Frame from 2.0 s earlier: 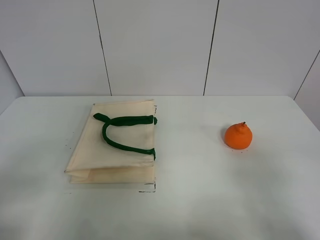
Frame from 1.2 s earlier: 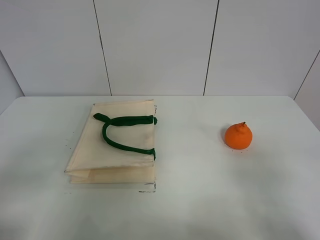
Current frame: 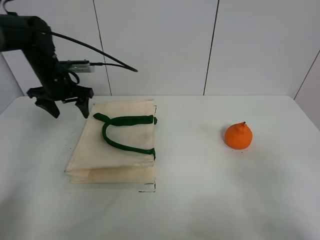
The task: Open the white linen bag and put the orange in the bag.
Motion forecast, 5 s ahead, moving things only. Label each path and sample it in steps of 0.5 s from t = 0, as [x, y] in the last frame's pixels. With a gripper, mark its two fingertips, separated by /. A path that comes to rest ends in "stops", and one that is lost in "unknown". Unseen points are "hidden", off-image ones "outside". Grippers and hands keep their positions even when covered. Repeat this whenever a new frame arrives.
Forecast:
white linen bag with green handles: [116, 143] [116, 143] [116, 143] [116, 143] [115, 143] [111, 142] [113, 139] [116, 136] [120, 134] stops
left gripper: [57, 118]/[86, 118] [94, 126]/[121, 127] [98, 139]/[123, 140] [103, 140]/[115, 140] [106, 134]/[108, 134] [103, 105]/[106, 105] [105, 69]/[108, 69] [102, 50]/[106, 50] [100, 46]/[104, 46] stops
right gripper: outside outside outside outside outside outside outside outside [257, 120]/[294, 118] [234, 124]/[264, 119] [229, 133]/[257, 128]

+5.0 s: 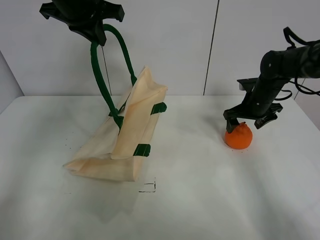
orange: [238, 136] [238, 136] [236, 121] [214, 72] [160, 81] [141, 109] [129, 129] [122, 138] stops
right gripper: [229, 133]/[257, 128] [228, 139]/[251, 134] [234, 121]/[245, 115] [210, 73]/[226, 68] [156, 82]/[172, 77] [141, 106]/[159, 102] [138, 111]/[163, 109] [160, 119]/[188, 113] [198, 118]/[227, 110] [240, 109]/[270, 106] [231, 109]/[261, 105]

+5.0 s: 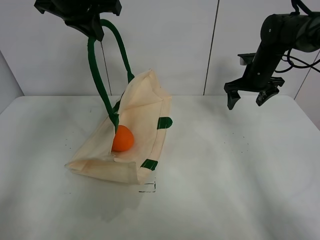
white linen bag with green handles: [124, 135] [124, 135] [124, 135] [124, 135] [124, 135] [125, 136] [127, 143] [127, 147] stops
left gripper: [97, 41]/[101, 41] [97, 41]/[101, 41] [97, 41]/[101, 41] [97, 41]/[101, 41] [97, 41]/[101, 41] [99, 43]/[103, 44] [115, 84]/[118, 85] [119, 111]/[140, 114] [85, 111]/[109, 112] [62, 109]/[87, 109] outside
right gripper: [230, 109]/[259, 106] [246, 104]/[280, 101] outside outside outside outside outside outside outside outside outside

